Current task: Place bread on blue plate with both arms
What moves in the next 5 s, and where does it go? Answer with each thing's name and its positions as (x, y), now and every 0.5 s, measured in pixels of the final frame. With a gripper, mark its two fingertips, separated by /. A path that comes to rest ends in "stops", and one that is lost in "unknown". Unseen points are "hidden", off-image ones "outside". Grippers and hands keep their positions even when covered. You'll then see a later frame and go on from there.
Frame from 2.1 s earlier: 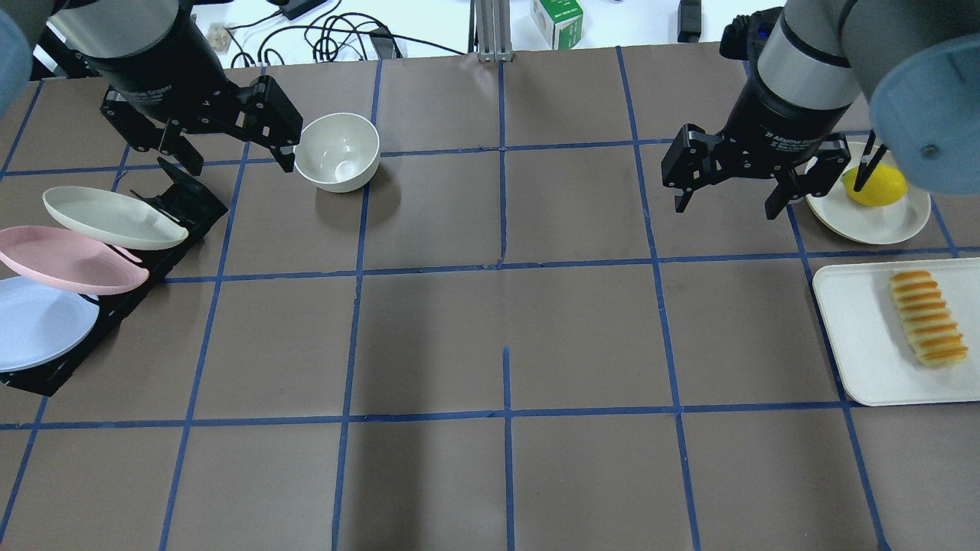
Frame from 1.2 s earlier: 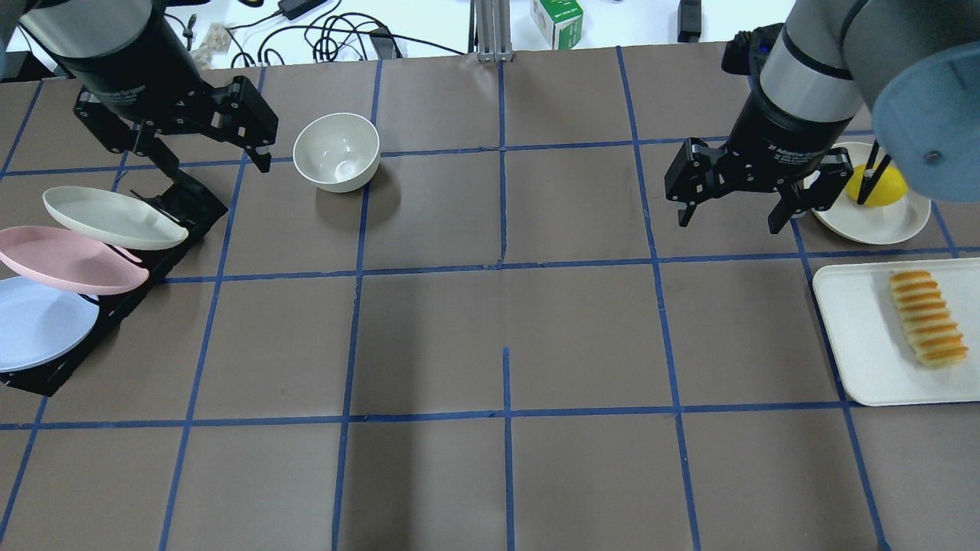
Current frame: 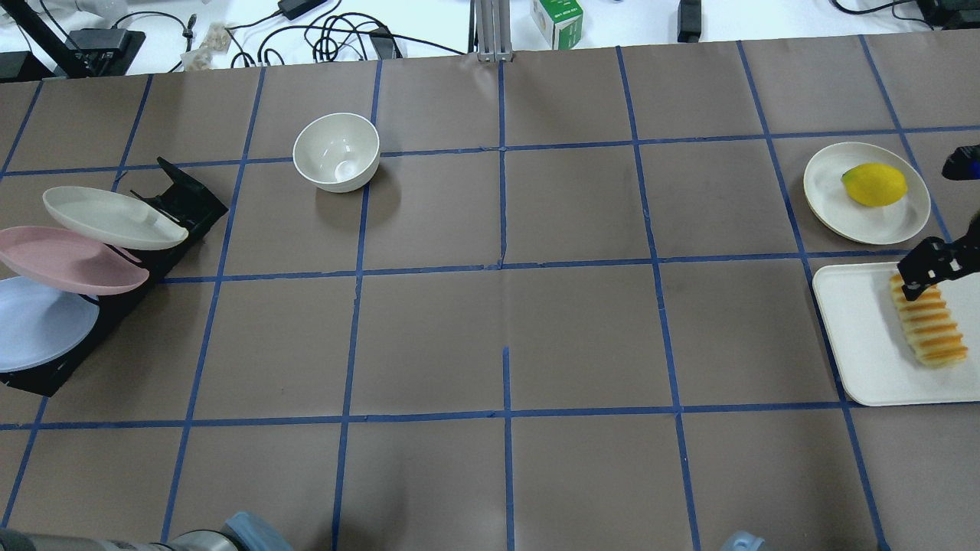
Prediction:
ridged bread loaf: (928, 317) (928, 317) (928, 317) (928, 317) (932, 317) (943, 302) (916, 255) (857, 226) (823, 221) stops
blue plate: (31, 323) (31, 323) (31, 323) (31, 323) (30, 323) (29, 326) (26, 327) (12, 337) (22, 341) (166, 307) (339, 272)
robot's left gripper: outside outside outside outside outside outside outside outside outside (82, 316)/(82, 316) (318, 267)/(318, 267)
robot's right gripper: (910, 294)/outside (938, 307)/outside (912, 309)/(969, 303) (903, 313)/(957, 308) (911, 316)/(938, 315) (931, 299)/(942, 298) (906, 252)/(918, 251) (826, 214)/(835, 215) (810, 218)/(819, 218) stops

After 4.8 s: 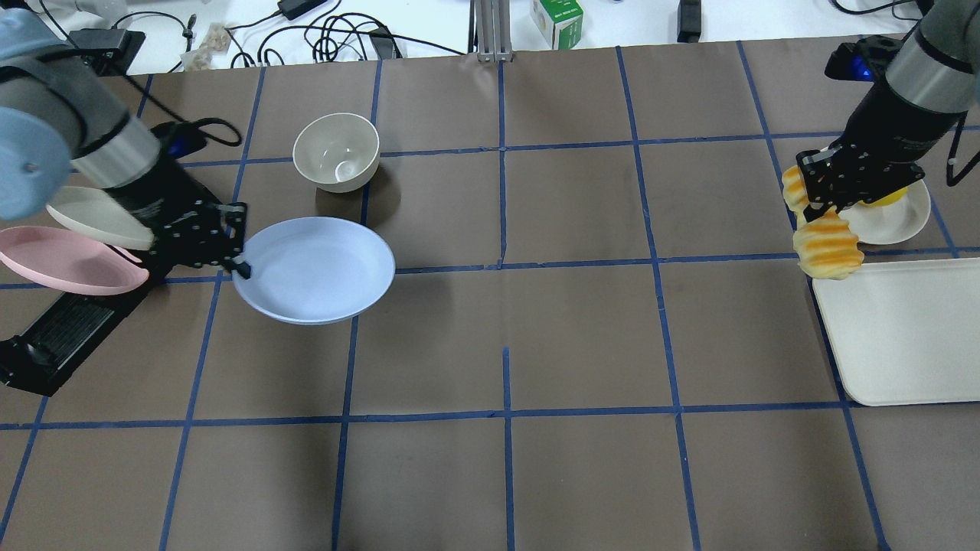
ridged bread loaf: (822, 222) (822, 221) (822, 219) (788, 220) (696, 229) (595, 252) (541, 269) (515, 278) (509, 281) stops
blue plate: (314, 271) (394, 273) (474, 276) (513, 277) stops
robot's left gripper: (248, 278)/(248, 278) (414, 274)/(414, 274) (459, 284)/(459, 284) (445, 290)/(465, 281) (371, 242)/(429, 230) (264, 196)/(337, 197) (199, 173)/(279, 174) (228, 172)/(308, 176) (222, 172)/(302, 175) (211, 171)/(292, 172) (210, 171)/(292, 172)
robot's right gripper: (809, 219)/(818, 220) (808, 219)/(817, 220) (809, 219)/(818, 219) (795, 215)/(803, 215) (682, 219)/(690, 218) (575, 242)/(583, 241) (530, 263)/(537, 262) (503, 274)/(511, 273) (493, 277)/(518, 275) (483, 260)/(538, 257) (544, 209)/(606, 207)

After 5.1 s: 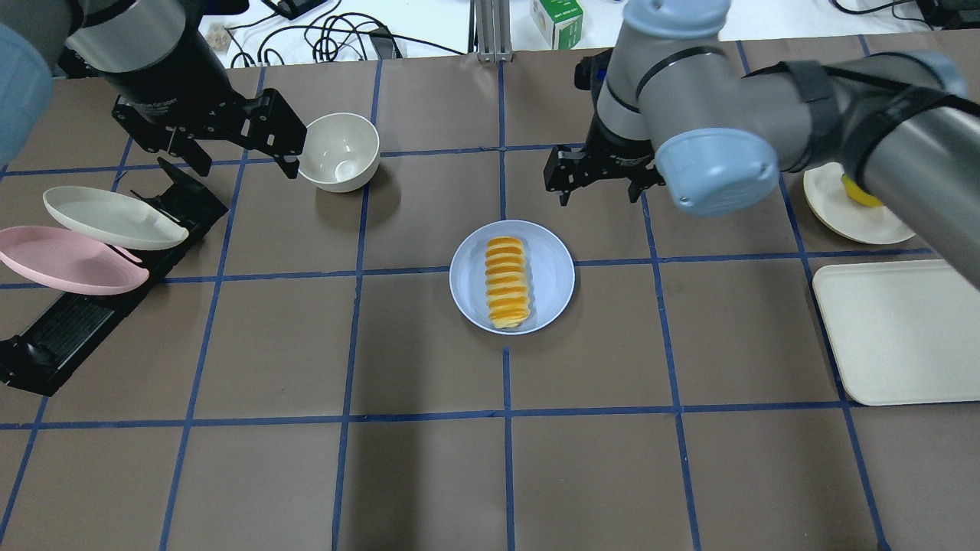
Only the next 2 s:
robot's right gripper: (565, 201)/(629, 199) (660, 191)/(737, 194) (707, 187)/(793, 189) (712, 191)/(800, 192) (700, 193)/(786, 195)

